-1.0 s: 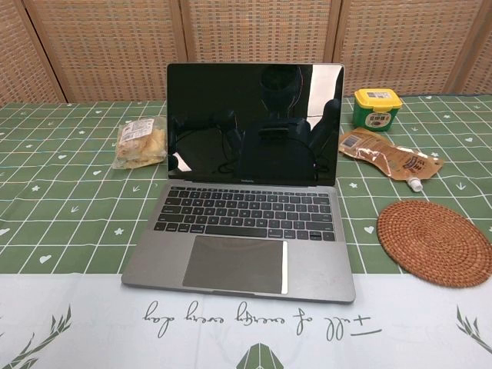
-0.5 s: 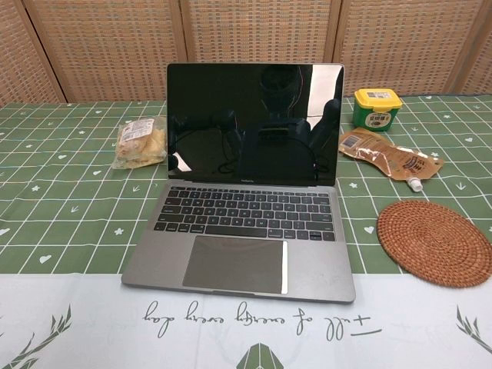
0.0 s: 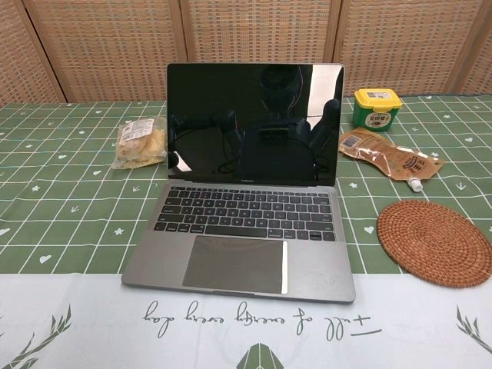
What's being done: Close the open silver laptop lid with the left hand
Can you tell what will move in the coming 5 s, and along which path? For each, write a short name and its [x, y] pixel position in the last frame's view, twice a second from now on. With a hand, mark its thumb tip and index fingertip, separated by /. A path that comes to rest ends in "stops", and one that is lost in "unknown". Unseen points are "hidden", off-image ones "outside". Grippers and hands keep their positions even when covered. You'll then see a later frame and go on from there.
silver laptop: [248, 185] [248, 185] [248, 185] [248, 185] [248, 185] [249, 183] [249, 193] [246, 218] [243, 243] stops
left five-fingered robot hand: outside outside [149, 36]/[189, 40] [201, 42]/[233, 51] [222, 49]/[244, 65] [227, 43]/[247, 67] [221, 59]/[242, 88] [203, 112]/[230, 145] [192, 174]/[222, 211] [194, 216]/[218, 254] [187, 188]/[219, 221]

